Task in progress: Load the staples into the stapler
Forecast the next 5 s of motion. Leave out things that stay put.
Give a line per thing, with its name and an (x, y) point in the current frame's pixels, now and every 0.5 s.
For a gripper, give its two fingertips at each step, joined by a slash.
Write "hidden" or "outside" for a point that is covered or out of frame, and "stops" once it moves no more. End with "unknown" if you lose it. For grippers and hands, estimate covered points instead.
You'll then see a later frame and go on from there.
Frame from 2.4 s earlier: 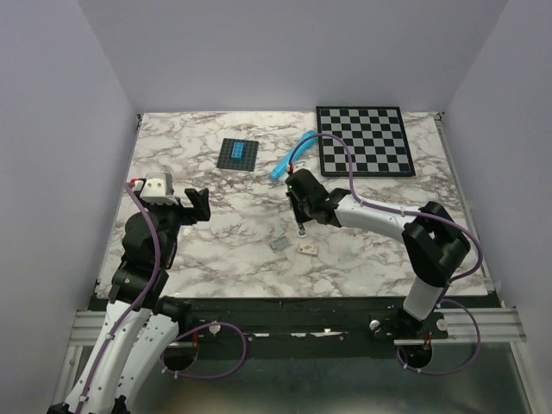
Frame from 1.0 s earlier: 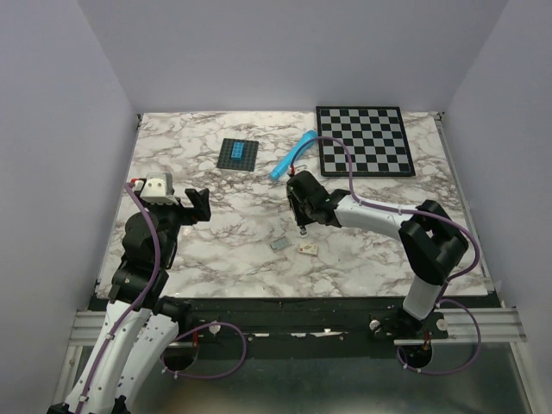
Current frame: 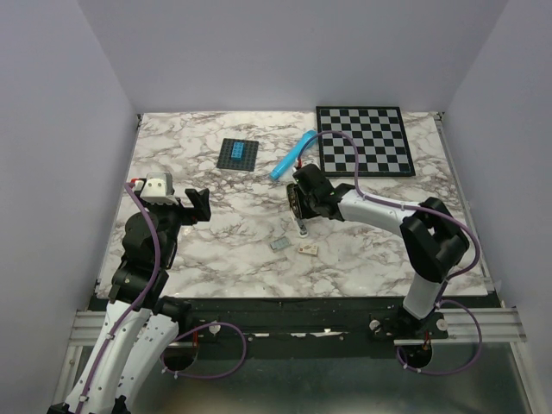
beige stapler: (296, 208) (296, 208) (296, 208) (296, 208) (296, 208) (296, 208) (289, 210) (278, 215) (273, 222) (271, 226) (270, 229)
robot's left gripper: (175, 188)/(207, 188) (175, 188)/(207, 188) (175, 188)/(208, 188) (176, 188)/(208, 188) (187, 186)/(218, 190) (203, 187)/(231, 194) (223, 184)/(248, 197) (239, 186)/(252, 208) (248, 197)/(251, 222) (255, 204)/(255, 230) (258, 214)/(257, 224)
robot's right gripper: (300, 212)/(308, 210) (298, 214)/(306, 212) (300, 218)/(308, 216) (303, 223)/(310, 221) (299, 224)/(310, 219) (298, 229)/(306, 226) (301, 226)/(303, 225) (289, 228)/(291, 226) (288, 235)/(289, 233) (285, 237)/(286, 235) (284, 239)/(284, 236)

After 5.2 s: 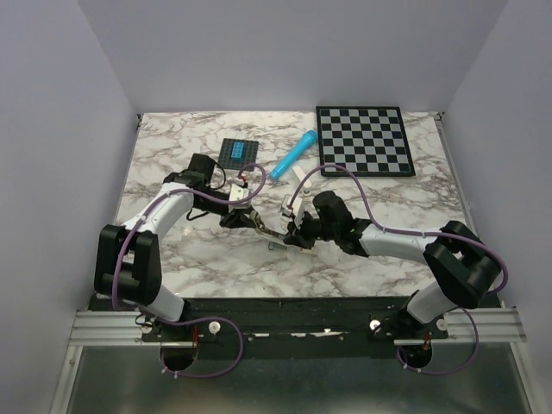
beige stapler: (270, 229) (277, 224) (278, 220) (279, 218) (279, 218) (279, 218) (279, 219) (279, 220) (279, 220) (279, 220) (288, 200)
robot's left gripper: (259, 216)/(258, 225) (268, 214)/(267, 223) (276, 211)/(274, 219) (279, 205)/(276, 224) (254, 175)/(265, 202) (174, 164)/(210, 175) (166, 190)/(201, 196) (159, 192)/(195, 197) stops
robot's right gripper: (284, 239)/(285, 237) (287, 233)/(288, 231) (287, 230)/(288, 227) (286, 227)/(288, 224) (287, 226)/(288, 223) (287, 230)/(295, 218) (285, 217)/(294, 204) (285, 227)/(293, 214) (288, 224)/(288, 224) (290, 225)/(290, 225) (295, 203)/(295, 203)

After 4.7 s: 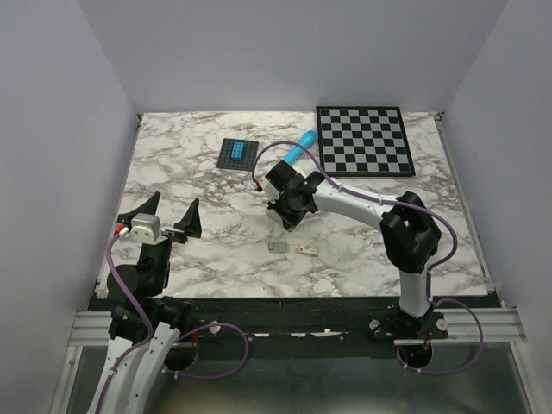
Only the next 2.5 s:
beige stapler: (279, 219) (291, 193) (294, 186) stops
robot's left gripper: (160, 192)/(196, 197) (160, 192)/(196, 197) (154, 194)/(189, 195) (135, 200)/(169, 195) (124, 204)/(154, 193) (131, 202)/(163, 194)
robot's right gripper: (290, 222)/(290, 222) (300, 193)/(300, 193) (298, 190)/(317, 181) (385, 155)/(417, 161) (423, 192)/(453, 203) (423, 192)/(453, 204)

